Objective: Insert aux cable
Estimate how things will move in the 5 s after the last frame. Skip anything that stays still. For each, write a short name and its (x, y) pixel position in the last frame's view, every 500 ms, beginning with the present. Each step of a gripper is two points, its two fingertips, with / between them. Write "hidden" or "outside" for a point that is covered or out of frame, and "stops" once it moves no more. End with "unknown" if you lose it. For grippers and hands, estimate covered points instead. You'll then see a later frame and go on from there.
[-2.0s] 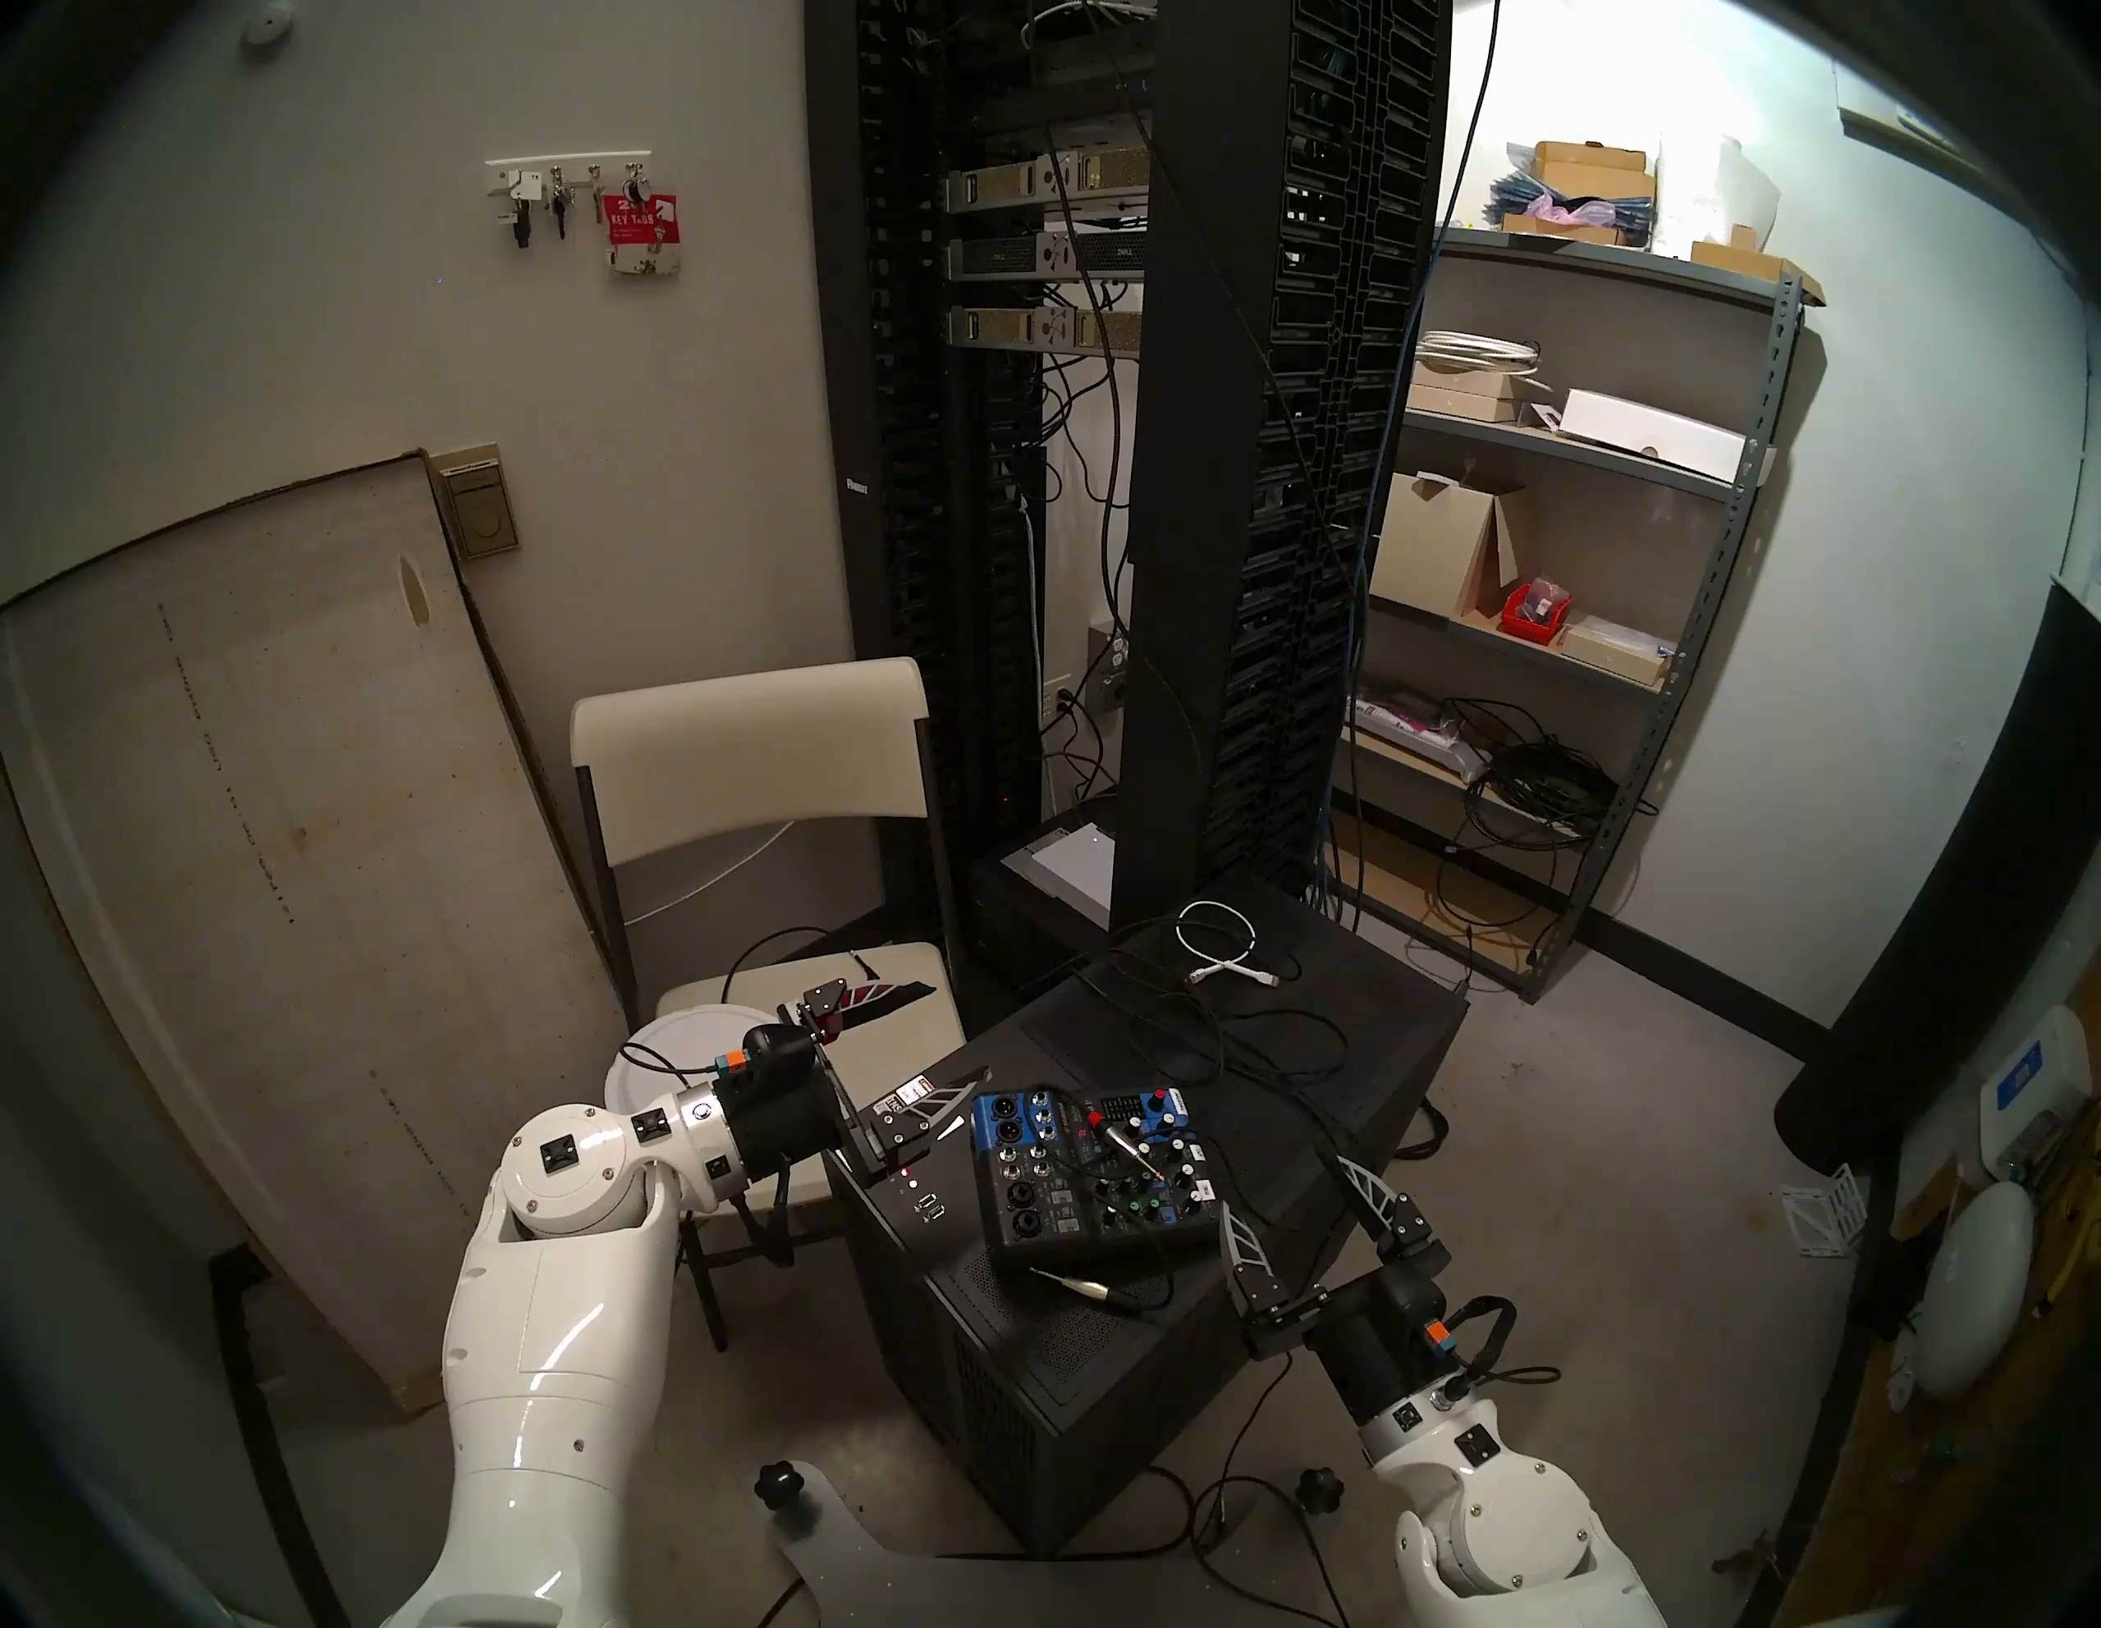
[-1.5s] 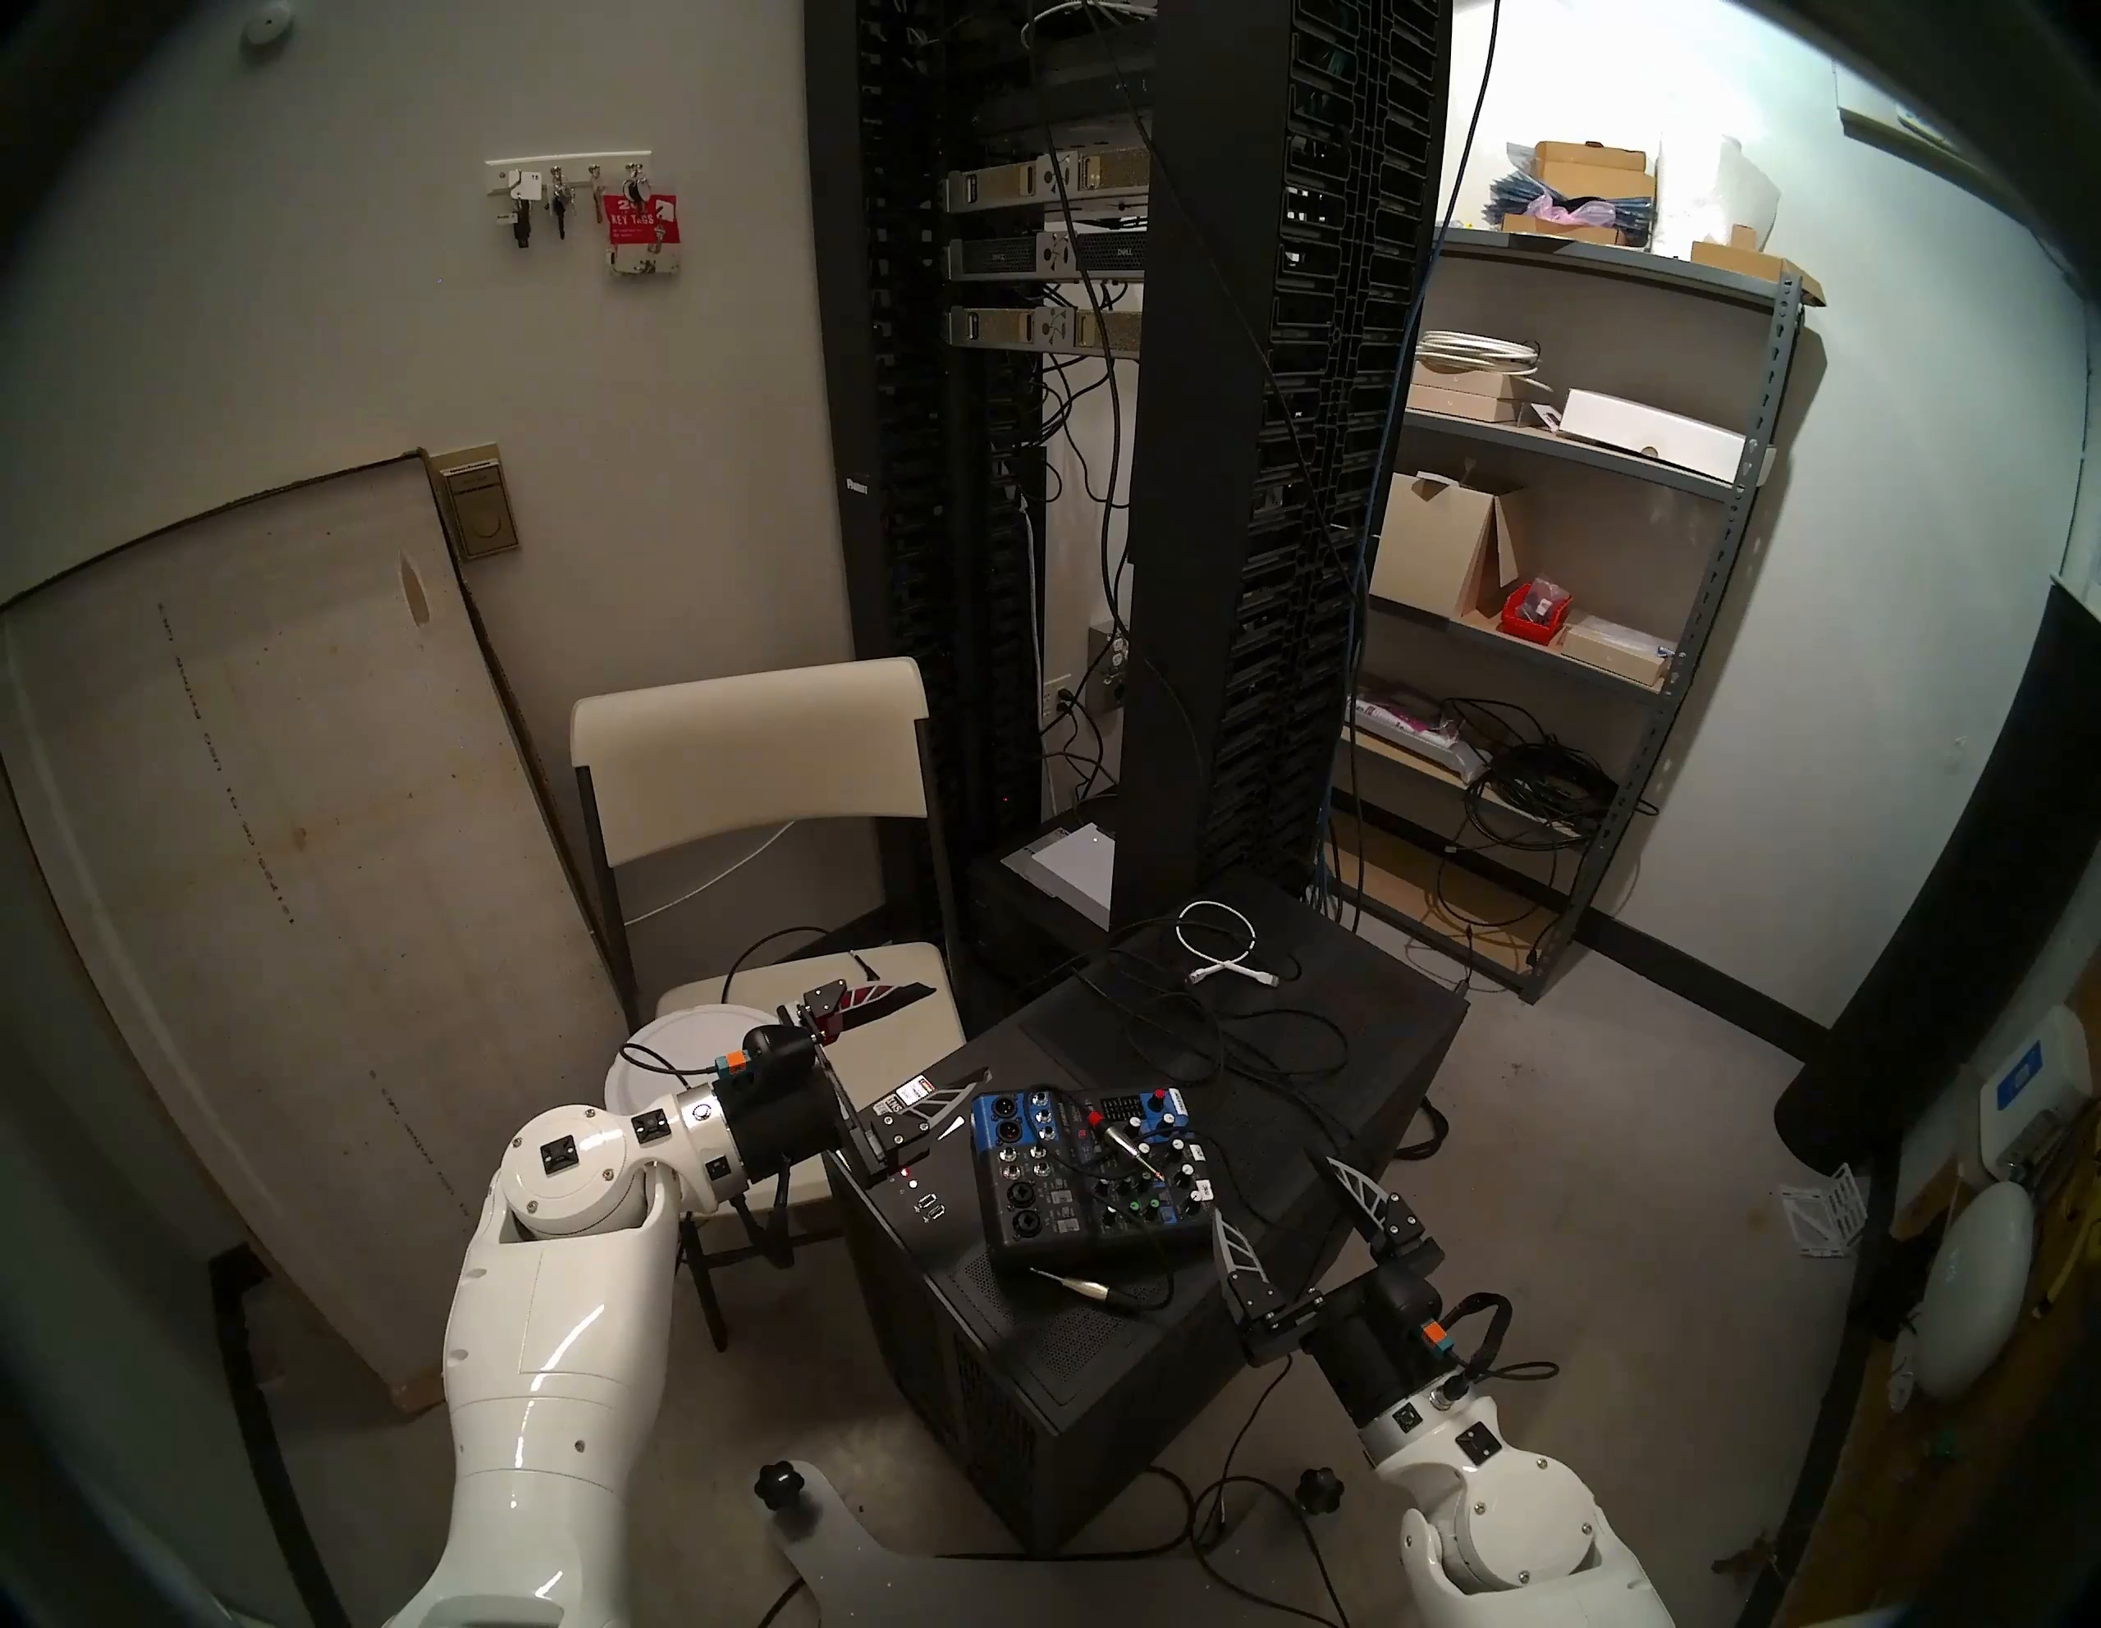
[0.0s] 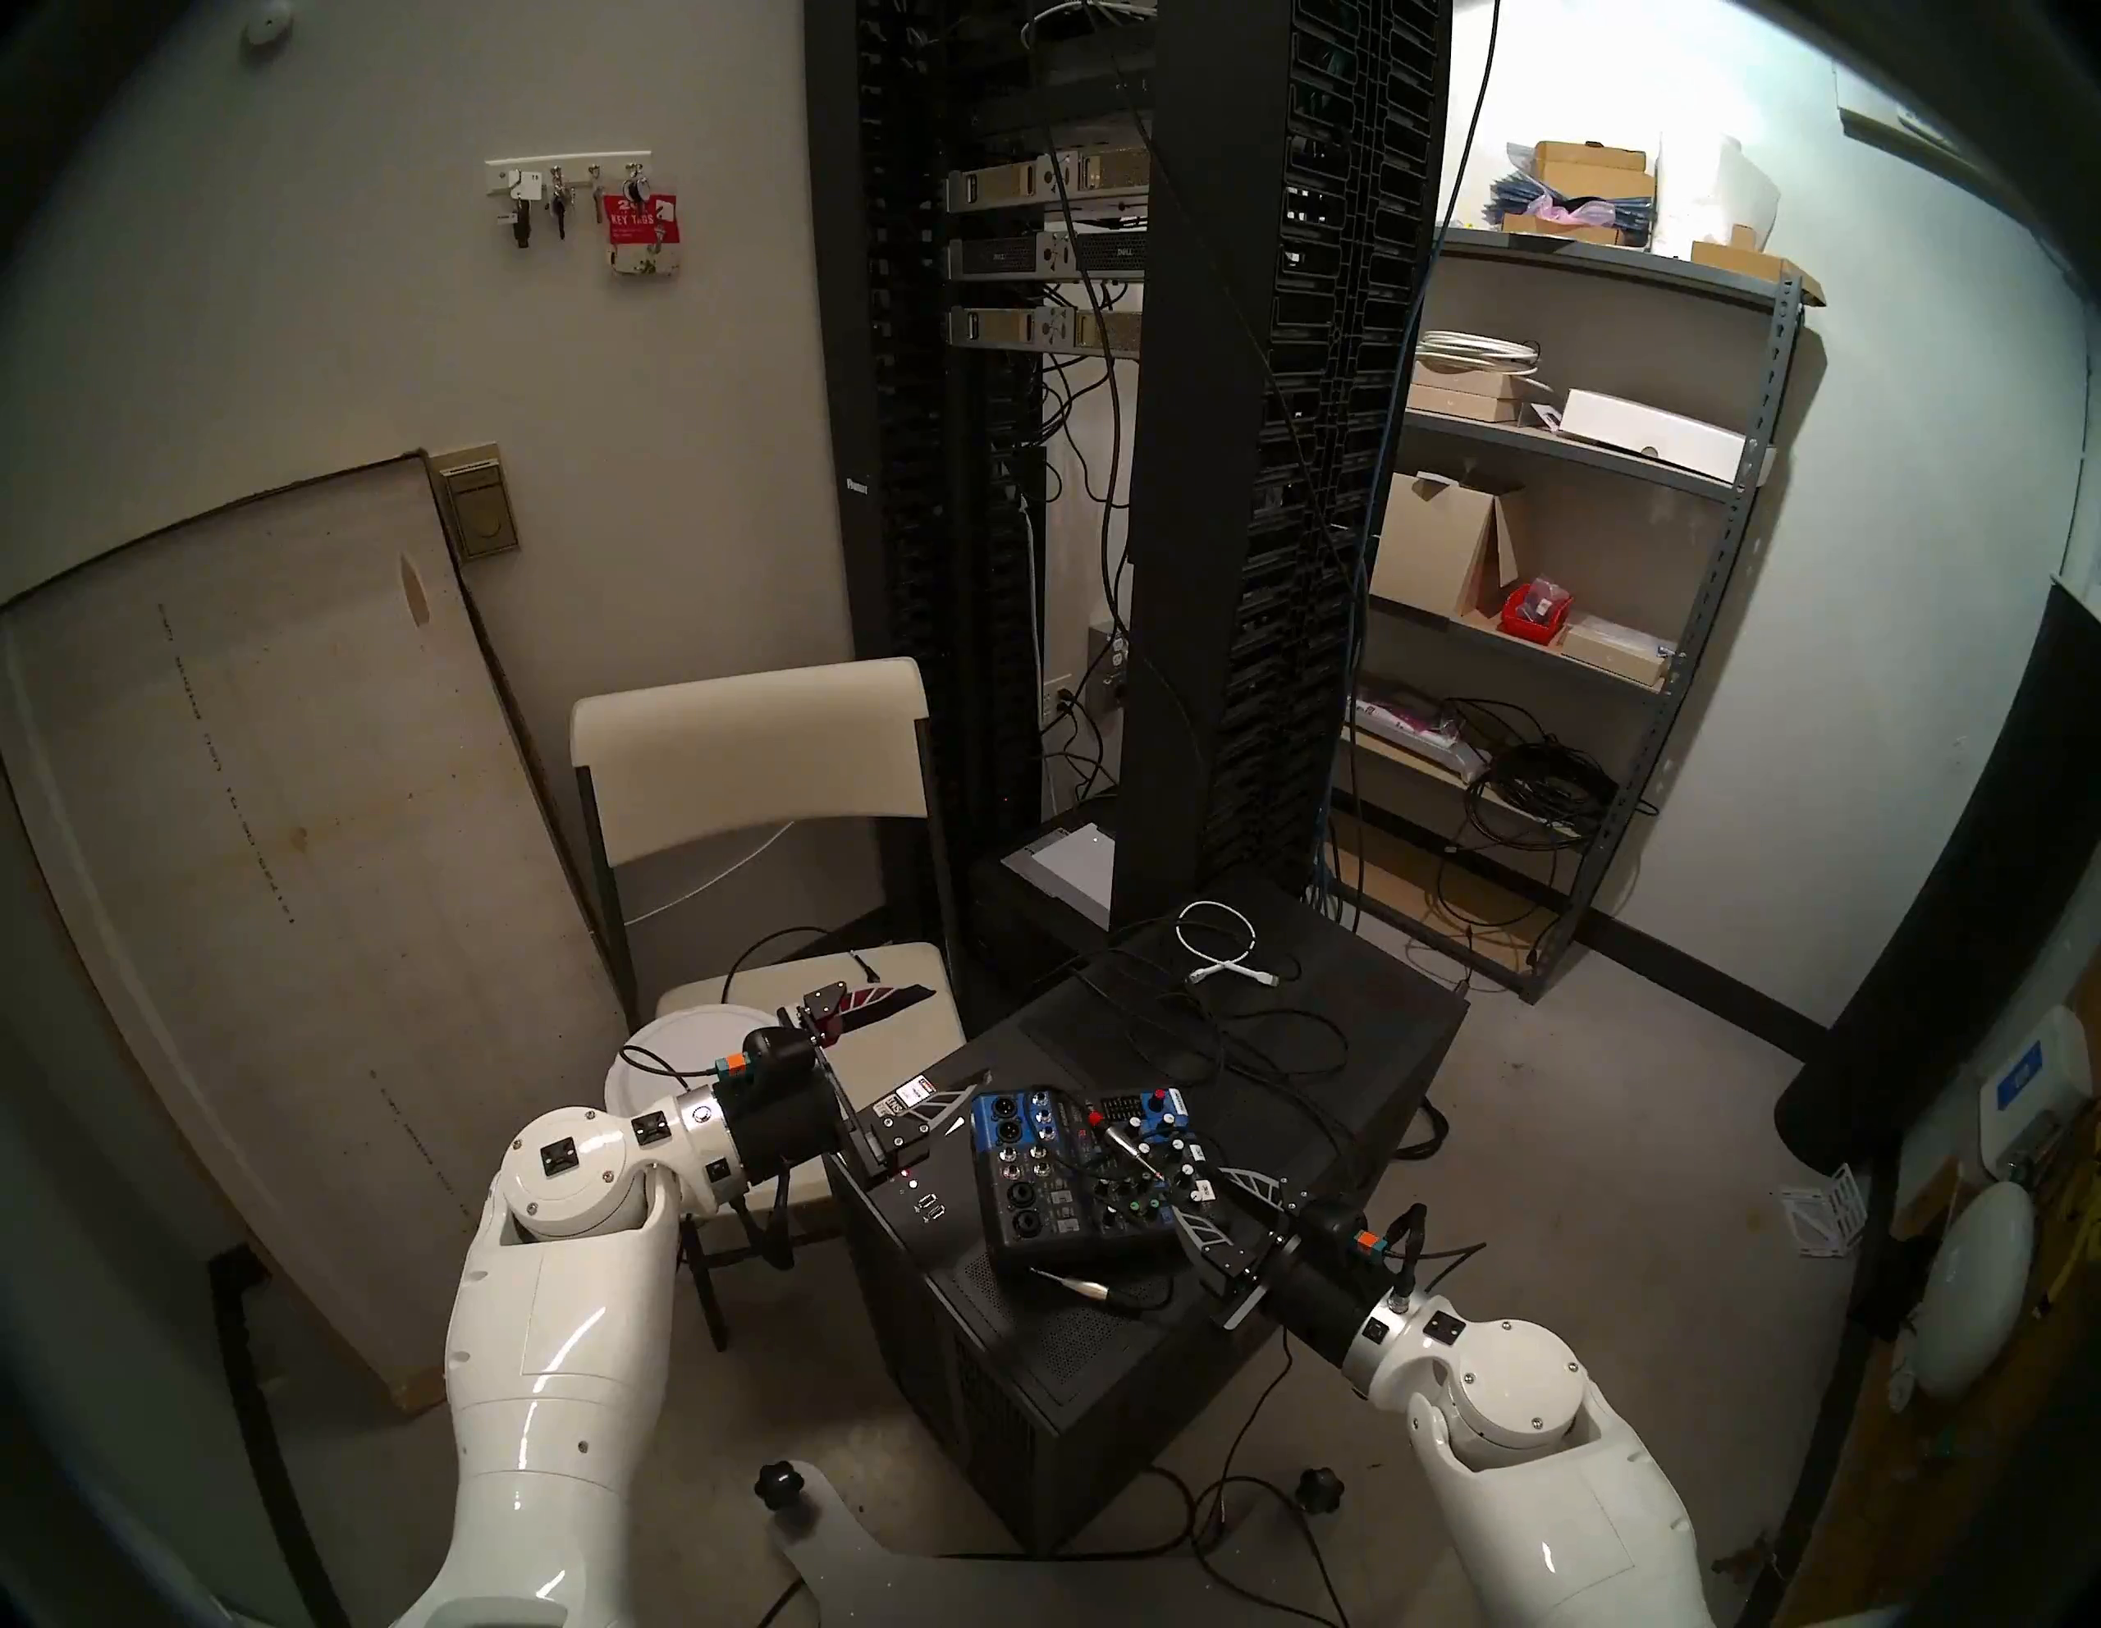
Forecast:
robot's right gripper: (1205, 1162)/(1158, 1199) (1183, 1155)/(1137, 1195) (1163, 1158)/(1130, 1188) (1167, 1153)/(1140, 1177) (1166, 1156)/(1141, 1178) (1158, 1160)/(1135, 1181) (1154, 1161)/(1137, 1178) (1152, 1164)/(1150, 1166) (1167, 1169)/(1155, 1181) (1173, 1168)/(1151, 1189) (1181, 1144)/(1135, 1187)

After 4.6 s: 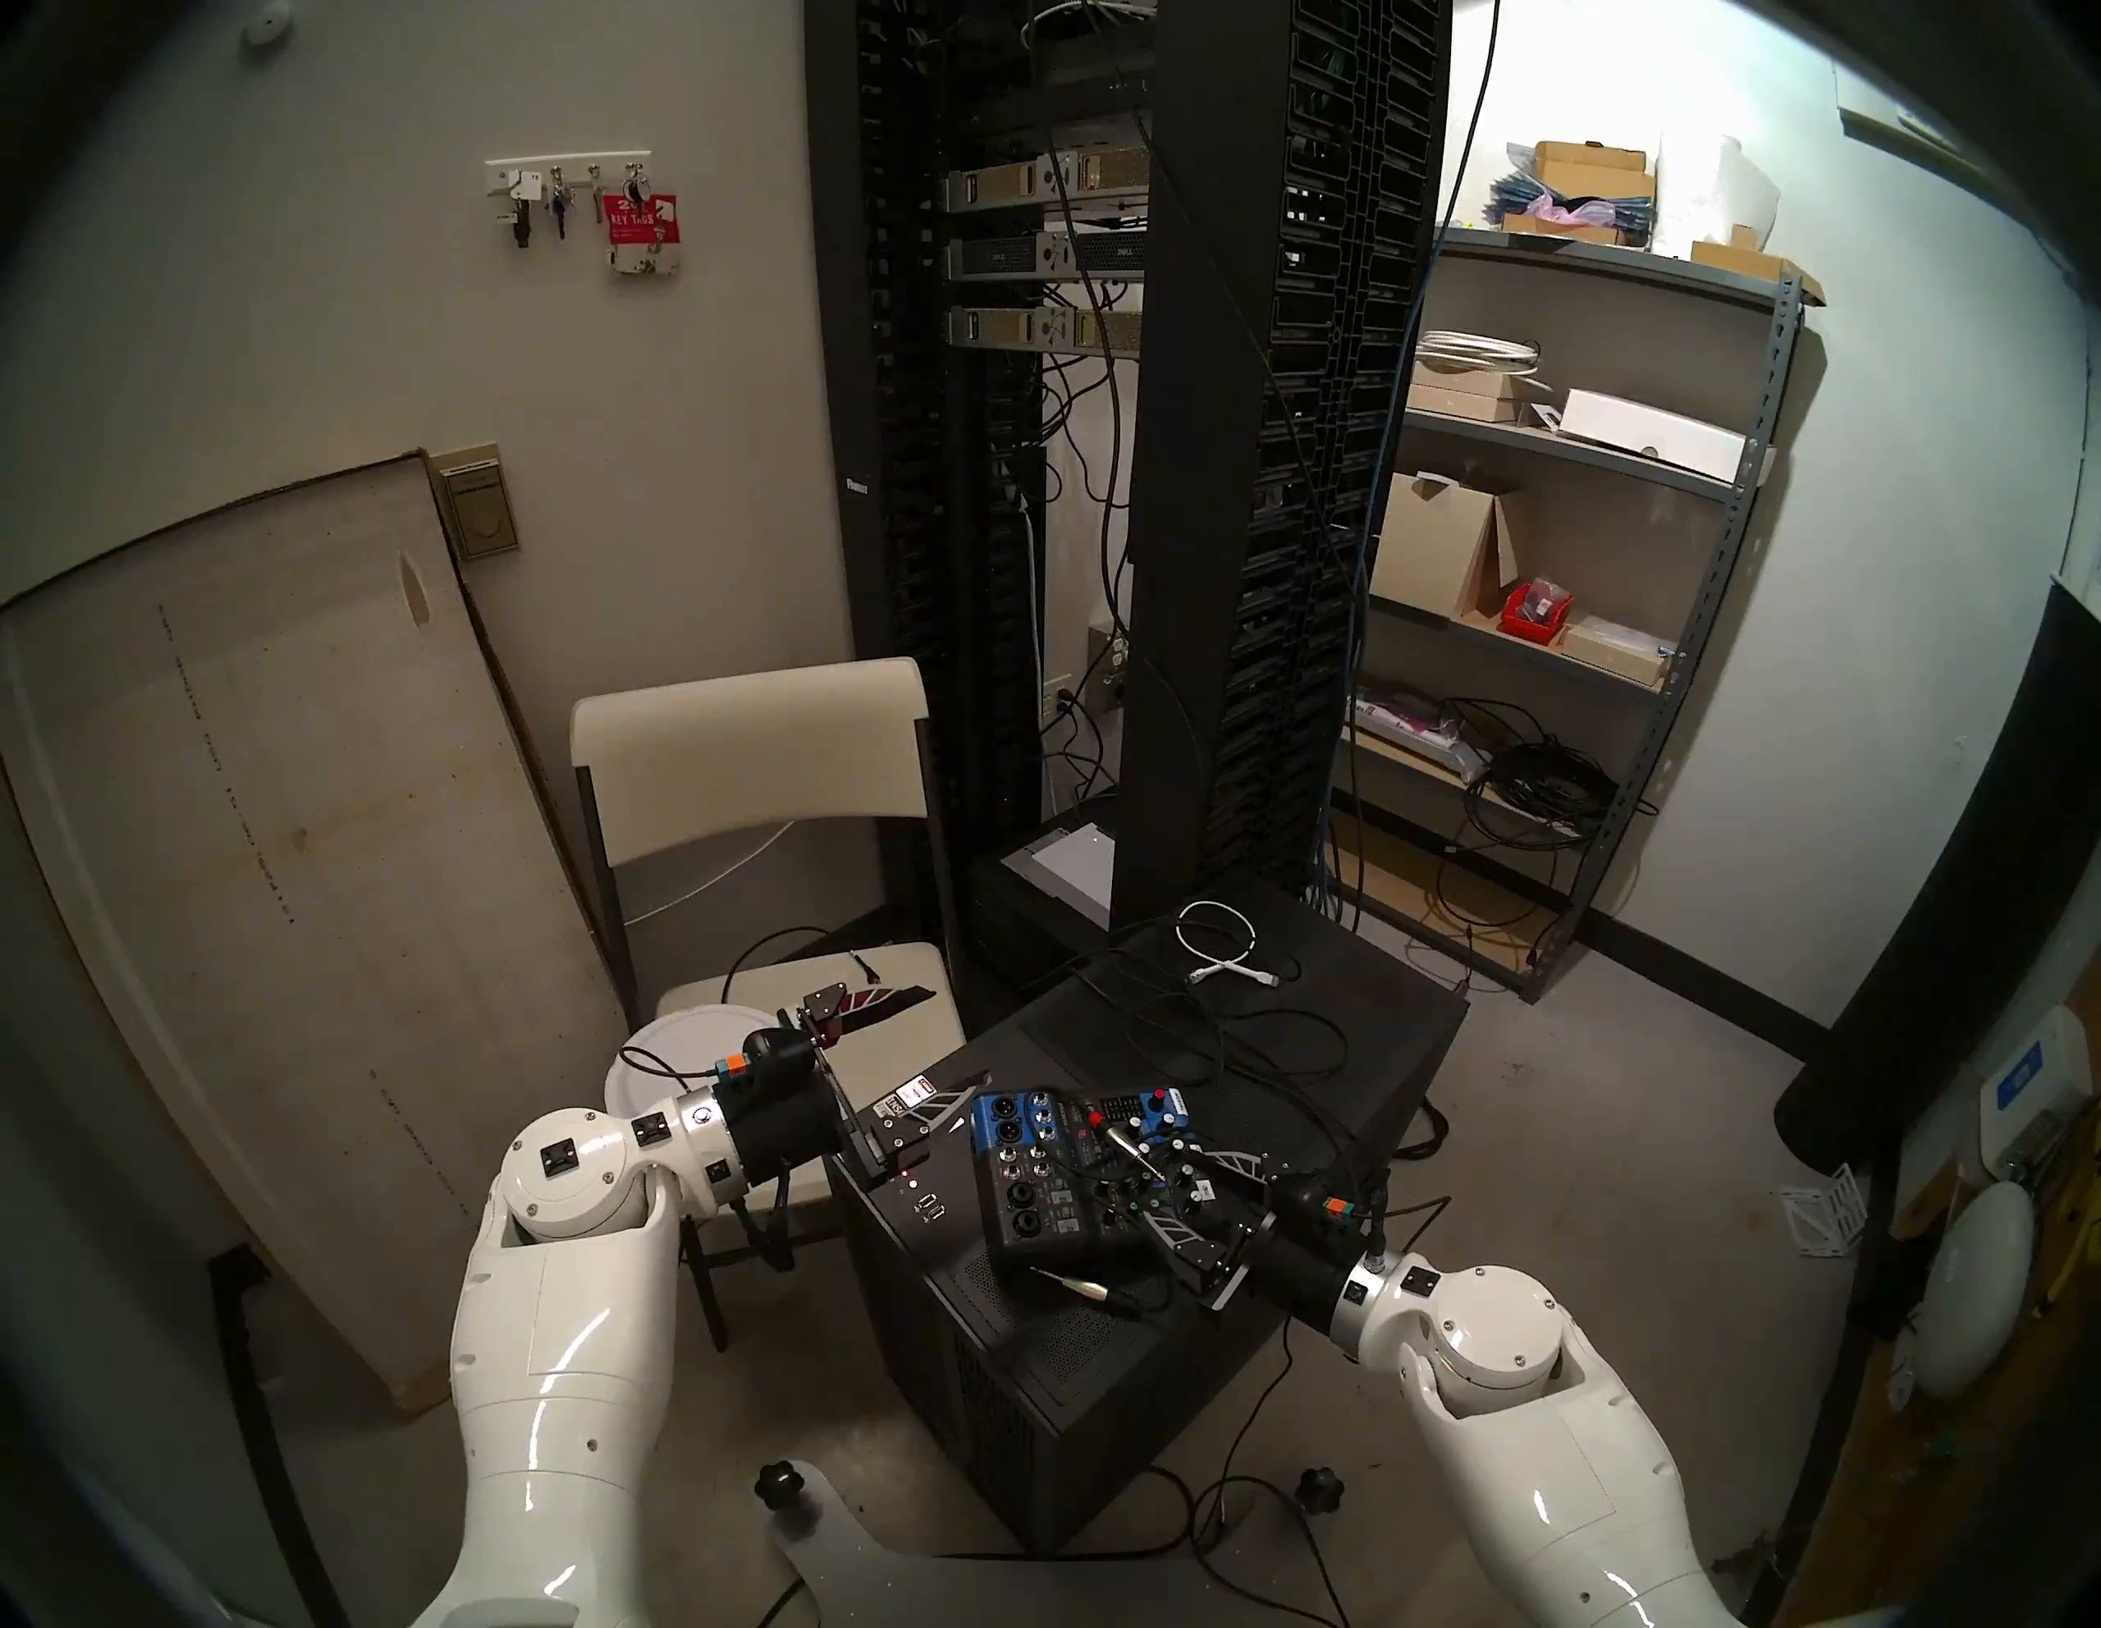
aux cable with red and silver plug: (1123, 1142) (1123, 1142) (1122, 1143) (1122, 1141) (1134, 1119) (1147, 1097) (1160, 1082) (1156, 1069) (1139, 1056) (1125, 1066) (1111, 1081)
robot's left gripper: (929, 991)/(981, 1068) (929, 991)/(981, 1068) (929, 991)/(981, 1068) (929, 991)/(981, 1068) (929, 991)/(981, 1068) (929, 991)/(981, 1068) (980, 979)/(1030, 1055) (1042, 972)/(1088, 1038) (1020, 1041)/(1055, 1083) (967, 1119)/(998, 1147) (962, 1126)/(990, 1151)
robot's right gripper: (1173, 1165)/(1149, 1188) (1172, 1148)/(1136, 1182) (1153, 1158)/(1128, 1181) (1149, 1156)/(1126, 1178) (1151, 1154)/(1141, 1162) (1175, 1128)/(1172, 1130) (1198, 1117)/(1196, 1119) (1189, 1118)/(1186, 1120) (1177, 1102)/(1174, 1104) (1145, 1112)/(1141, 1114) (1134, 1126)/(1131, 1128)

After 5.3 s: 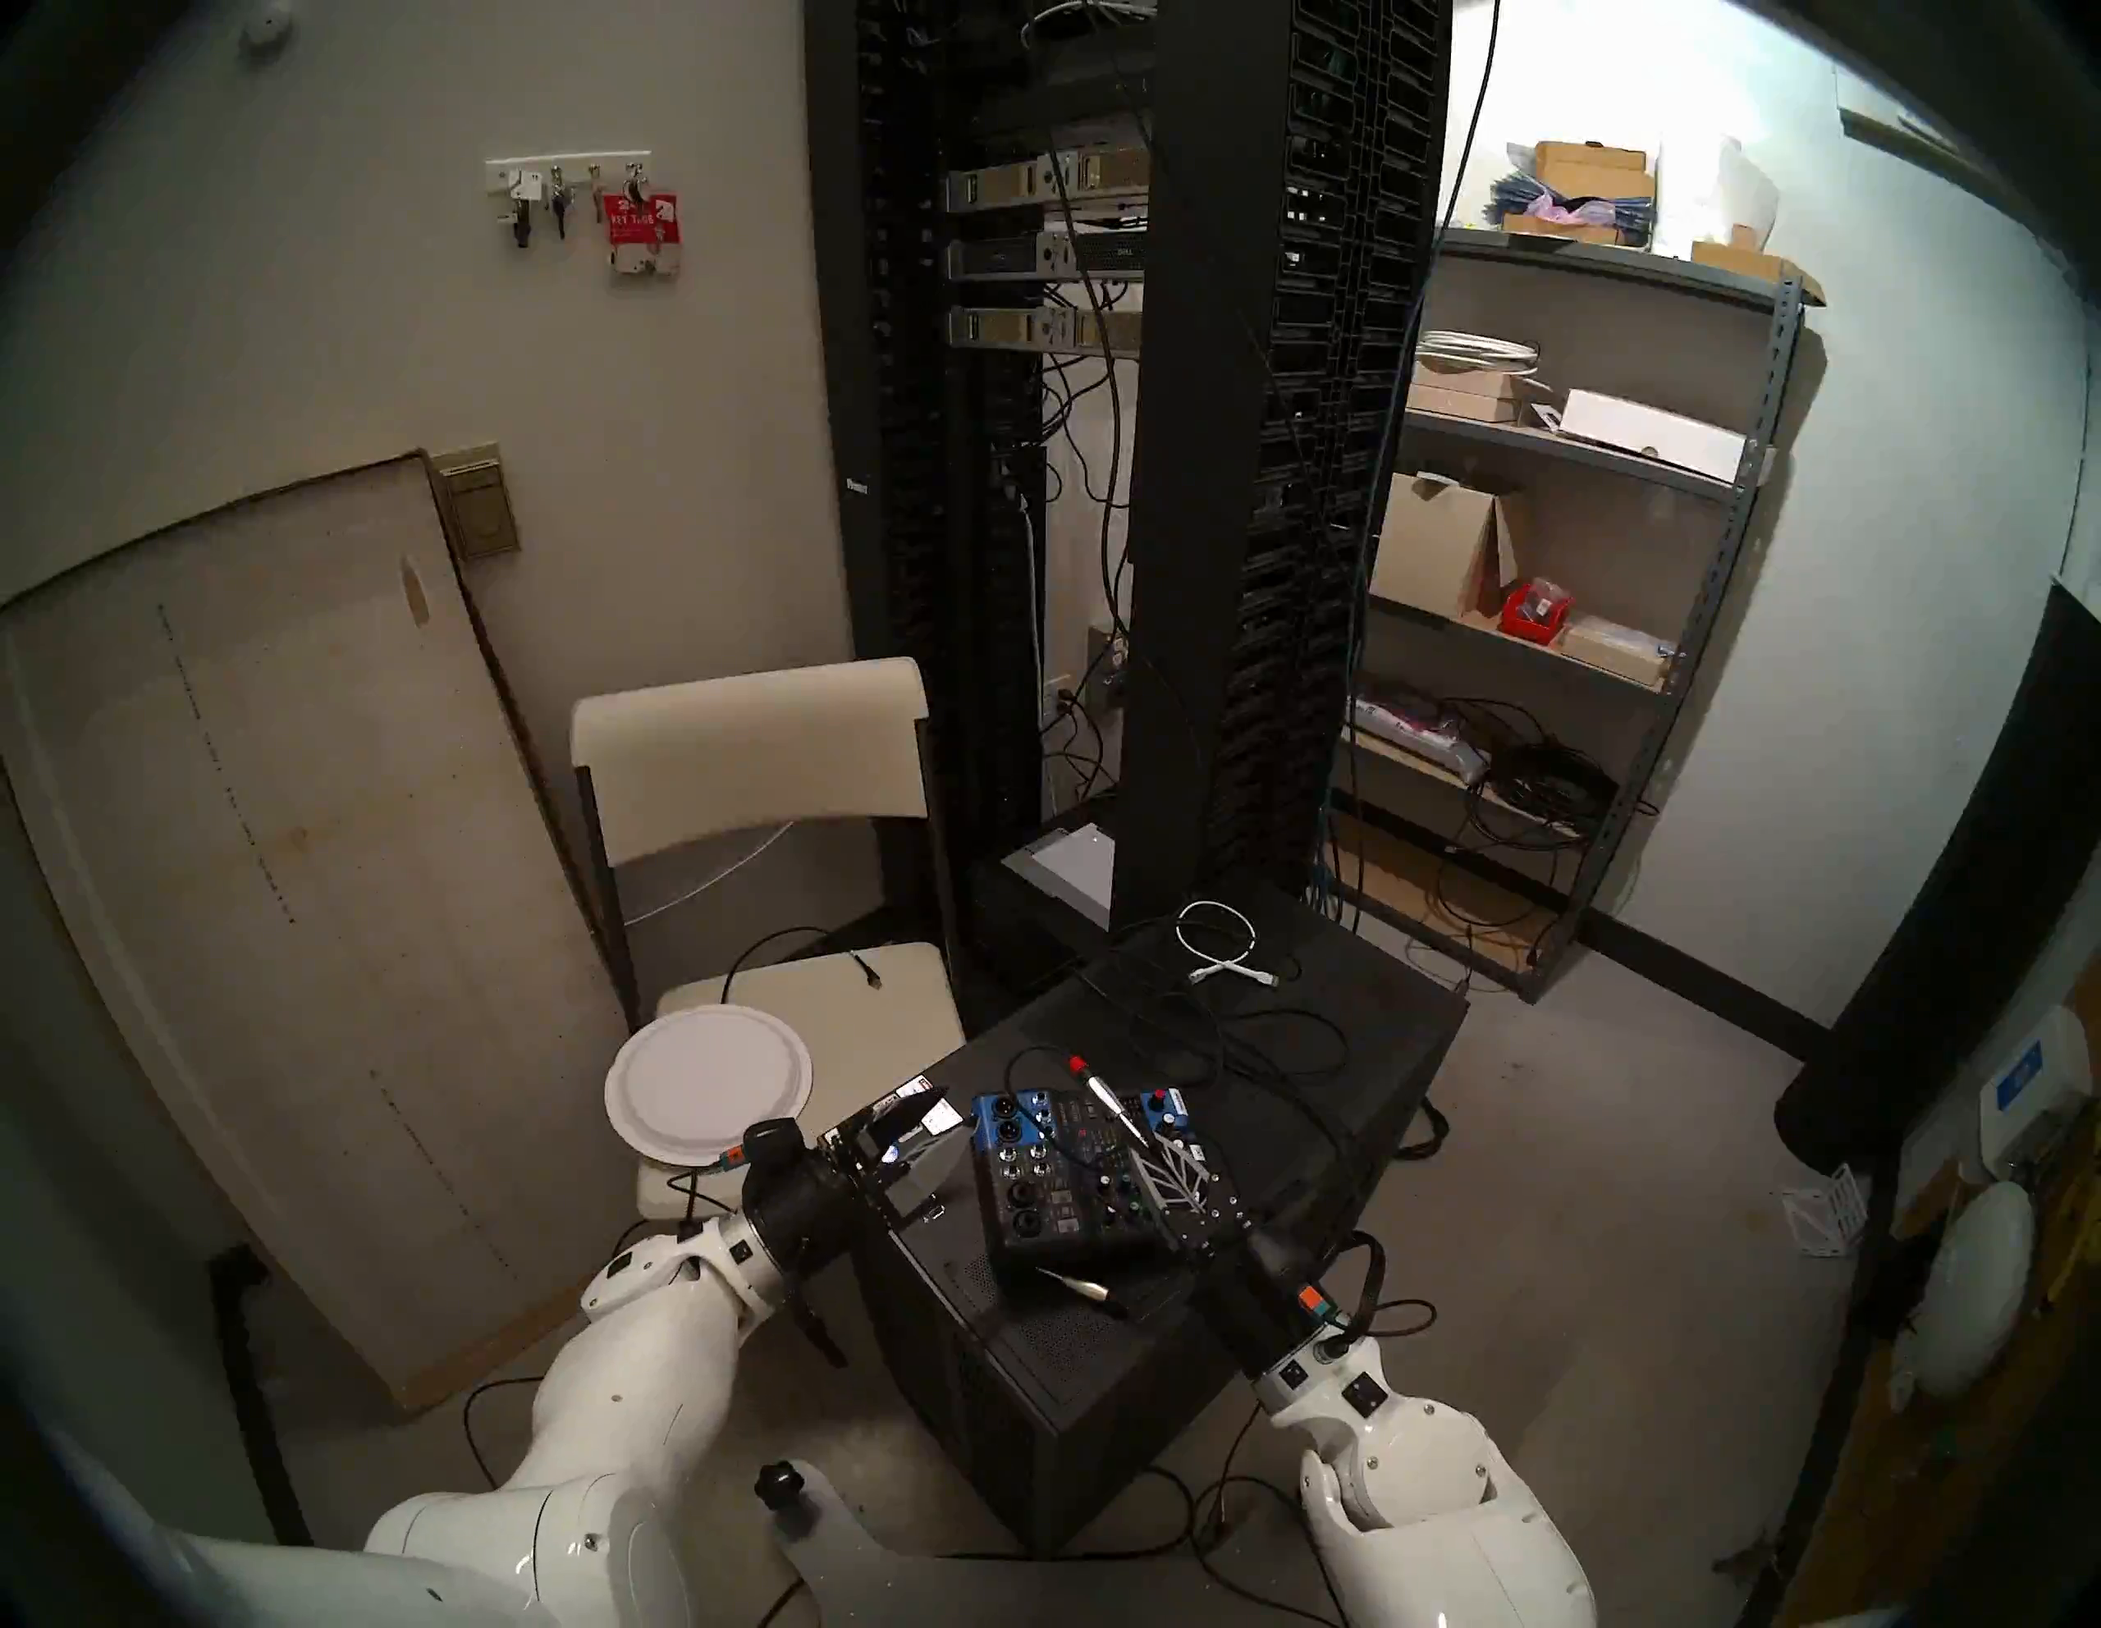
aux cable with red and silver plug: (1103, 1090) (1097, 1086) (1090, 1082) (1088, 1075) (1091, 1064) (1093, 1056) (1096, 1052) (1110, 1040) (1112, 1023) stops
robot's left gripper: (942, 1087)/(971, 1114) (955, 1048)/(978, 1078) (1003, 1018)/(1015, 1047) (1048, 964)/(1051, 994) (1065, 935)/(1080, 957) (1060, 921)/(1081, 934) (1065, 924)/(1085, 936) (1090, 992)/(1101, 993) (1078, 1009)/(1081, 1001) stops
robot's right gripper: (1133, 1129)/(1130, 1131) (1121, 1136)/(1118, 1138) (1114, 1122)/(1111, 1124) (1118, 1105)/(1114, 1107) (1121, 1093)/(1118, 1095) (1122, 1089)/(1119, 1091) (1123, 1085)/(1120, 1087) (1132, 1072)/(1129, 1074) (1145, 1054)/(1142, 1056) stops

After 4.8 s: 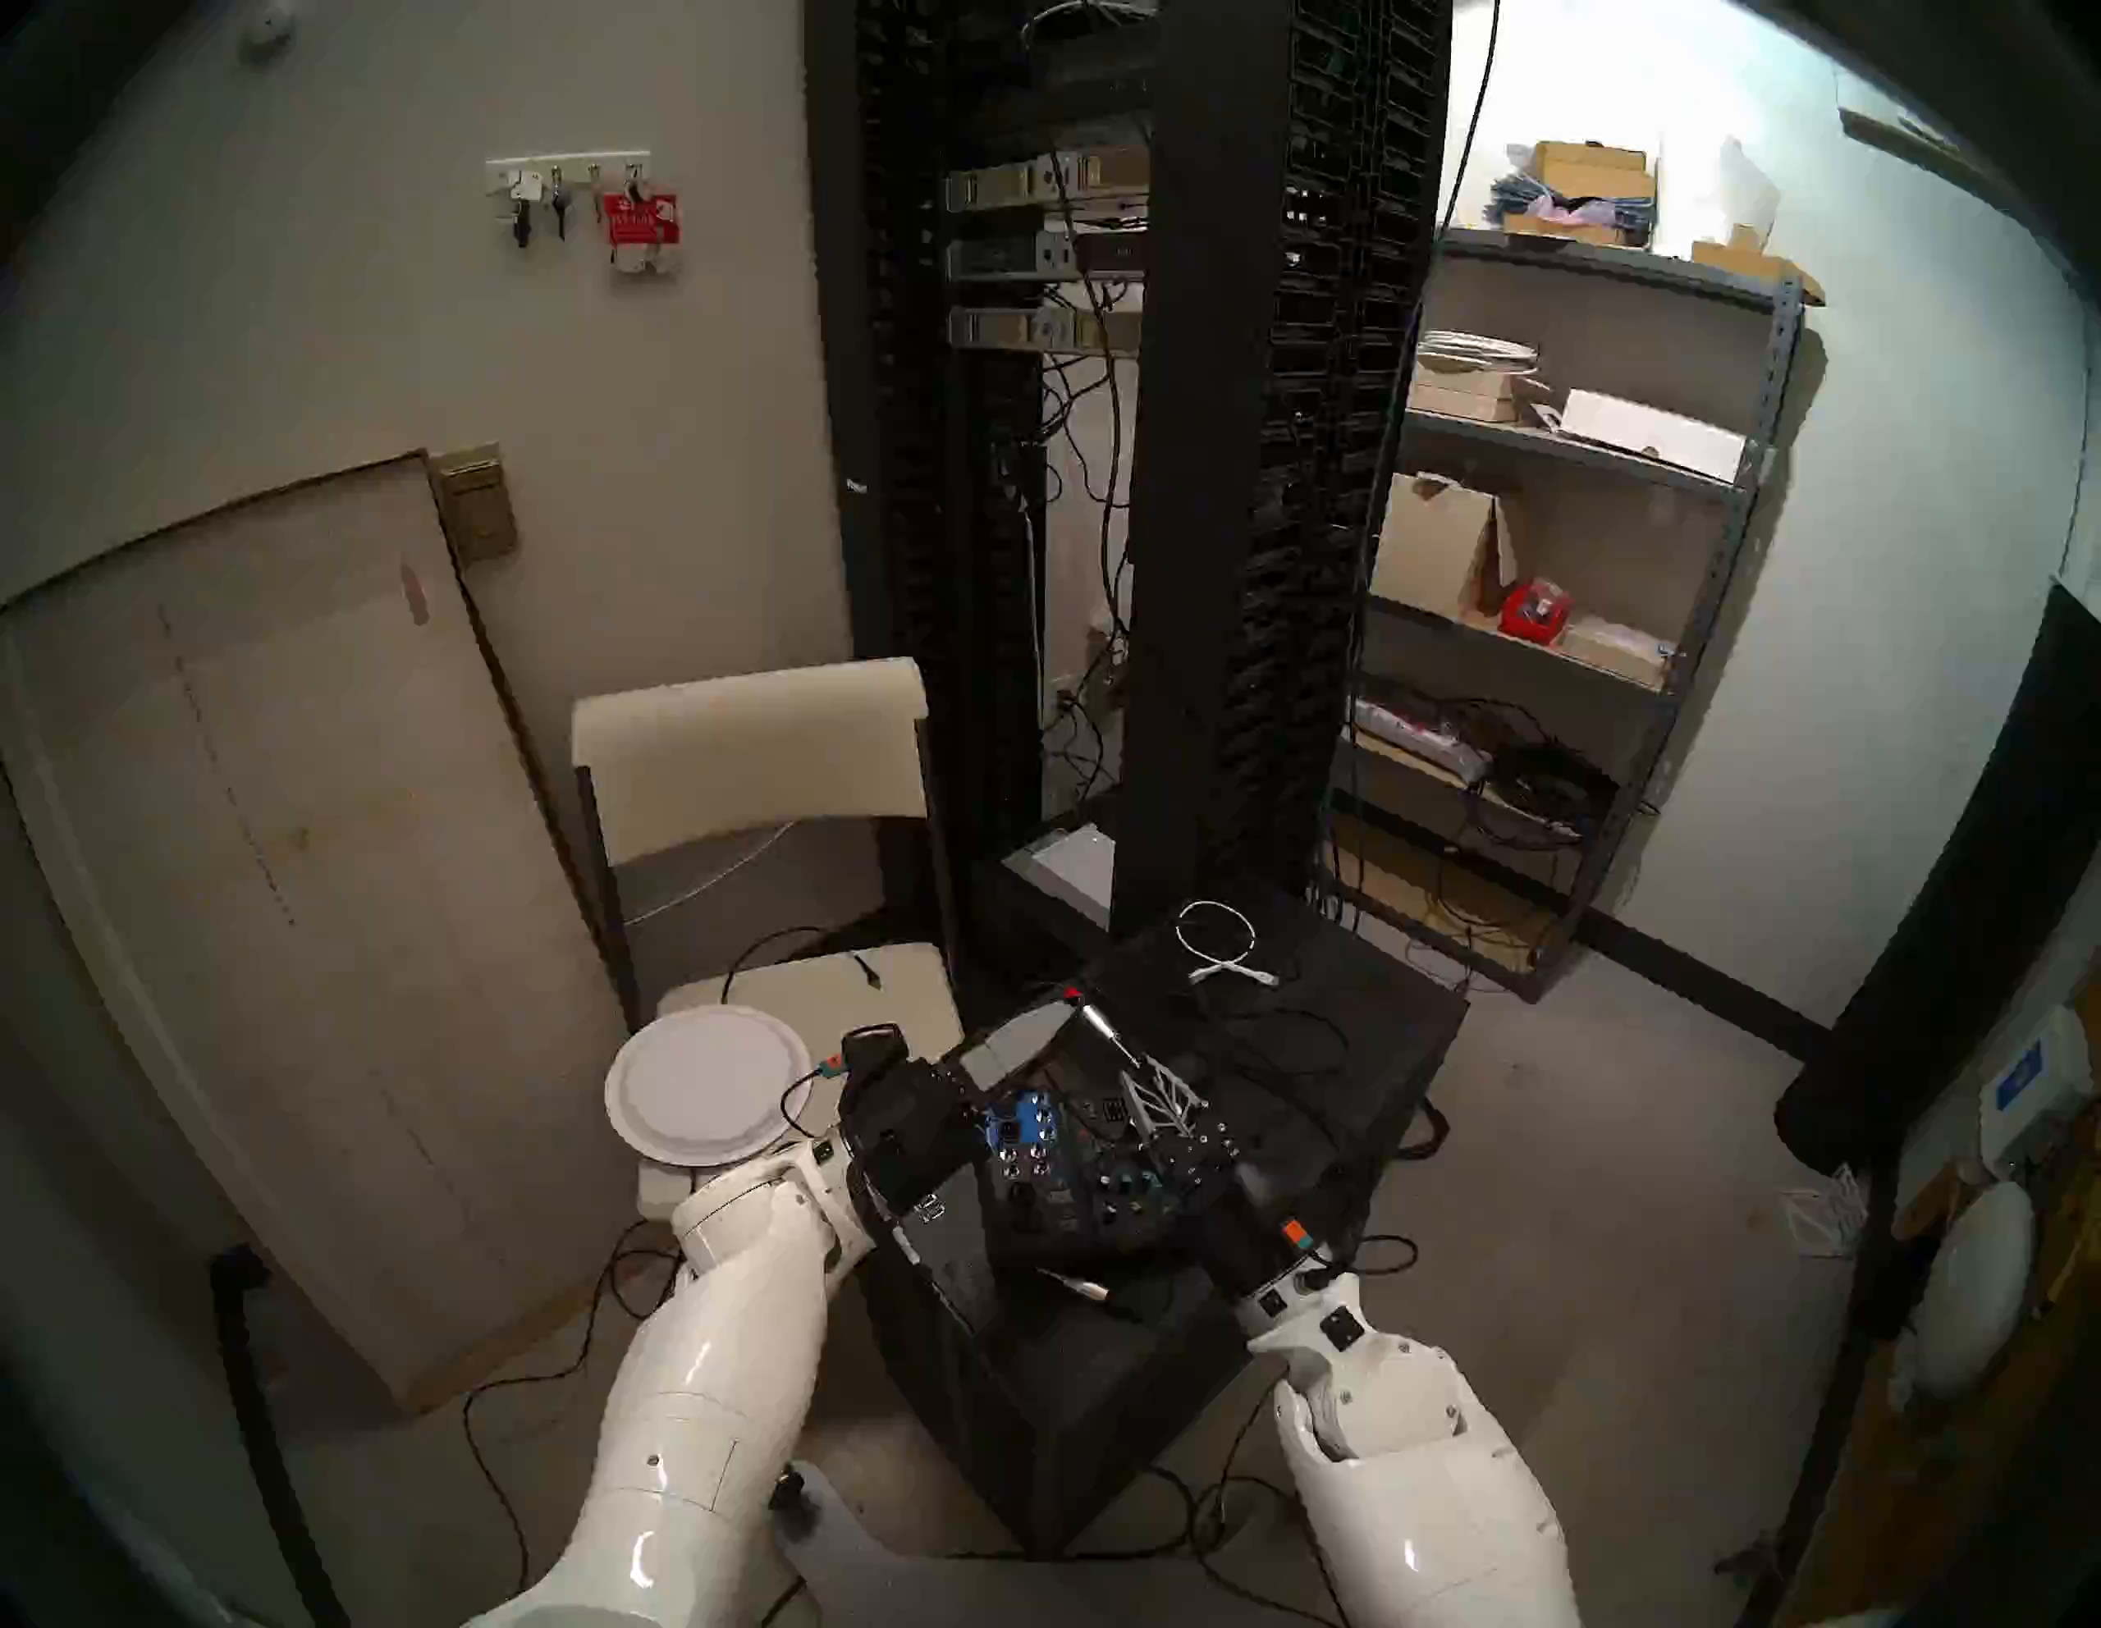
aux cable with red and silver plug: (1097, 1021) (1098, 1010) (1096, 1010) (1087, 1025) (1081, 1029) (1077, 1025) (1071, 1021) (1070, 1021) (1060, 1021) (1073, 1042) (1077, 1084)
robot's left gripper: (1076, 1014)/(1075, 997) (1082, 1017)/(1080, 999) (1079, 1030)/(1078, 1009) (1068, 1005)/(1066, 983) (1086, 1016)/(1079, 990) (1070, 1010)/(1064, 985) (1073, 1007)/(1067, 986) (1074, 999)/(1072, 990) (1064, 996)/(1062, 992) (1074, 1014)/(1073, 1011) (1091, 1050)/(1092, 1051)
robot's right gripper: (1126, 1051)/(1122, 1053) (1136, 1041)/(1133, 1043) (1125, 1041)/(1122, 1043) (1116, 1062)/(1112, 1064) (1113, 1055)/(1109, 1057) (1109, 1055)/(1106, 1057) (1104, 1058)/(1101, 1060) (1099, 1064)/(1096, 1066) (1101, 1070)/(1080, 1086) (1138, 1101)/(1107, 1125) (1161, 1092)/(1132, 1114)

